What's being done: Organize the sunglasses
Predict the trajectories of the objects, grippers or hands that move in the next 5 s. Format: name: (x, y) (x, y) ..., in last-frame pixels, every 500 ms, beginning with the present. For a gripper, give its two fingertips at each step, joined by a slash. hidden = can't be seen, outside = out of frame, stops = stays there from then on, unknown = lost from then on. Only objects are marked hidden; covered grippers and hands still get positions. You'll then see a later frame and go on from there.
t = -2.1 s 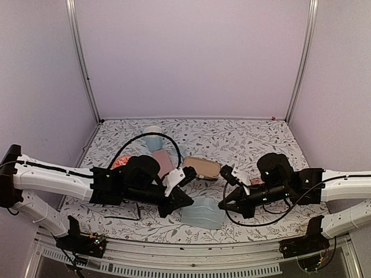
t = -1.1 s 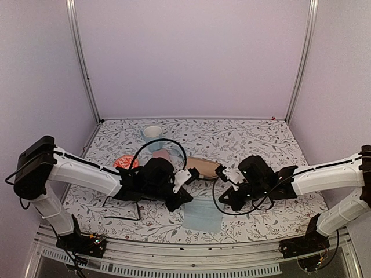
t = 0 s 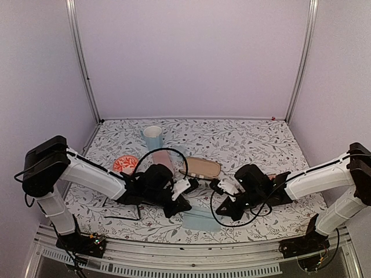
light blue cleaning cloth: (202, 219) (202, 221) (202, 222) (202, 222) (202, 222) (202, 222) (202, 222) (202, 222) (202, 212) (201, 184) (198, 170)
robot's left gripper: (190, 208)/(190, 208) (191, 213)/(191, 213) (191, 215)/(192, 216) (188, 221)/(189, 225) (184, 220)/(186, 227) (184, 205)/(188, 212) (186, 211)/(189, 216) (188, 214)/(189, 215) (189, 211)/(189, 211) (190, 177)/(190, 177) (188, 162)/(188, 162)
robot's right gripper: (217, 213)/(217, 212) (217, 215)/(217, 215) (217, 219)/(217, 218) (215, 228)/(217, 225) (216, 220)/(219, 216) (218, 215)/(222, 212) (216, 216)/(219, 214) (217, 216)/(219, 214) (218, 211)/(219, 211) (215, 178)/(215, 178) (212, 169)/(212, 168)

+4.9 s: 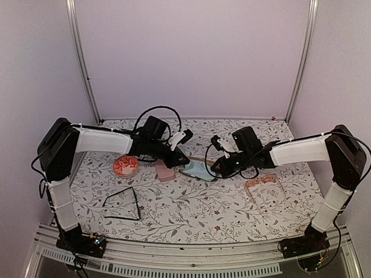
light blue cleaning cloth: (198, 170) (198, 171) (198, 171) (197, 172) (197, 172) (197, 172) (197, 172) (197, 174) (197, 177) stops
robot's left gripper: (188, 162)/(188, 162) (188, 167)/(188, 167) (188, 167)/(188, 167) (188, 167)/(189, 168) (186, 159)/(189, 162) (182, 165)/(187, 169) (183, 162)/(188, 165) (186, 170)/(189, 172) (186, 182)/(187, 183) stops
robot's right gripper: (212, 168)/(212, 168) (211, 169)/(211, 168) (210, 171)/(210, 171) (209, 172)/(211, 171) (208, 172)/(212, 169) (209, 171)/(215, 167) (205, 176)/(211, 173) (205, 183)/(209, 181) (209, 185)/(213, 183) (211, 178)/(216, 176) (213, 181)/(219, 178)

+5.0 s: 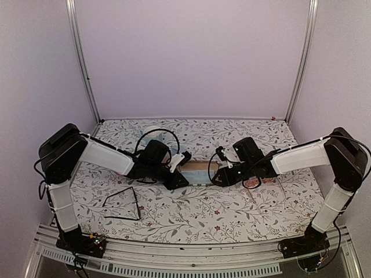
robot's left gripper: (185, 182)/(188, 184) (187, 176)/(190, 179) (185, 168)/(190, 172) (174, 161)/(181, 165) (159, 155)/(170, 159) (153, 150)/(166, 154) (145, 147)/(160, 152) (136, 149)/(156, 154) (131, 141)/(150, 143) (126, 161)/(143, 163) (120, 184)/(136, 185)
robot's right gripper: (213, 180)/(219, 178) (213, 180)/(220, 179) (213, 178)/(219, 176) (212, 175)/(219, 173) (214, 167)/(223, 164) (233, 165)/(250, 161) (246, 170)/(267, 167) (241, 168)/(260, 165) (232, 163)/(250, 160) (229, 167)/(245, 163) (226, 167)/(242, 163)

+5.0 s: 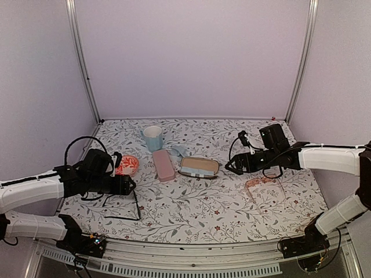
pink translucent sunglasses: (264, 185) (264, 185) (264, 185) (264, 186) (256, 184) (241, 179) (228, 178) (218, 179) (205, 182) (204, 183) (211, 182)
robot's left gripper: (120, 185)/(135, 185) (123, 190)/(136, 188) (124, 185)/(137, 183) (127, 170)/(143, 170) (133, 163)/(150, 164) (151, 161)/(166, 170) (163, 166)/(176, 179) (176, 170)/(185, 187) (185, 177)/(192, 197) (188, 177)/(195, 198) (178, 169)/(188, 185)
robot's right gripper: (226, 167)/(242, 163) (227, 172)/(243, 168) (239, 177)/(257, 175) (245, 193)/(255, 193) (245, 201)/(246, 200) (227, 190)/(228, 190) (219, 193)/(220, 192) (210, 197)/(211, 196) (203, 199)/(204, 199) stops

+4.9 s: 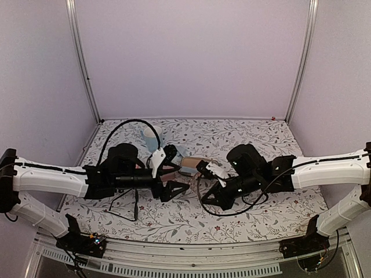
pink translucent sunglasses: (206, 182) (228, 183) (250, 185) stops
black thin-framed sunglasses: (126, 206) (126, 206) (126, 206) (125, 207) (125, 207) (125, 207) (133, 205) (149, 196) (172, 188) (181, 186) (184, 185)
robot's left gripper: (180, 169)/(189, 187) (153, 166)/(169, 174) (123, 181)/(141, 184) (120, 187)/(136, 187) (116, 193)/(132, 190) (120, 198)/(127, 197) (127, 201)/(129, 201) (145, 190)/(145, 190) (171, 181)/(171, 181) (184, 177)/(184, 177) (184, 177)/(185, 177)
robot's right gripper: (202, 202)/(202, 201) (219, 197)/(219, 197) (241, 200)/(242, 200) (236, 202)/(243, 199) (235, 202)/(242, 199) (234, 201)/(241, 198) (231, 197)/(239, 194) (223, 192)/(240, 186) (197, 186)/(208, 180) (188, 190)/(199, 187) (188, 191)/(197, 189)

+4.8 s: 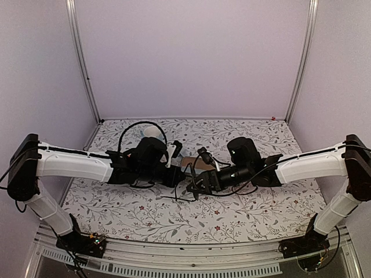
black thin-framed sunglasses: (184, 185) (184, 184) (183, 184) (185, 185) (189, 187) (193, 196) (195, 202) (195, 204) (195, 206) stops
robot's left gripper: (184, 177)/(185, 177) (184, 176)/(185, 176) (184, 176)/(185, 176) (190, 179)/(195, 181) (185, 174)/(189, 178) (172, 169)/(176, 185) (184, 173)/(183, 196) (193, 176)/(185, 199) (196, 183)/(189, 198) (195, 187)/(189, 197) (194, 189)/(190, 197)
robot's right gripper: (187, 189)/(197, 187) (188, 192)/(195, 191) (189, 192)/(195, 191) (193, 193)/(198, 192) (197, 195)/(199, 193) (206, 207)/(205, 202) (209, 208)/(205, 204) (209, 212)/(204, 208) (208, 214)/(203, 210) stops

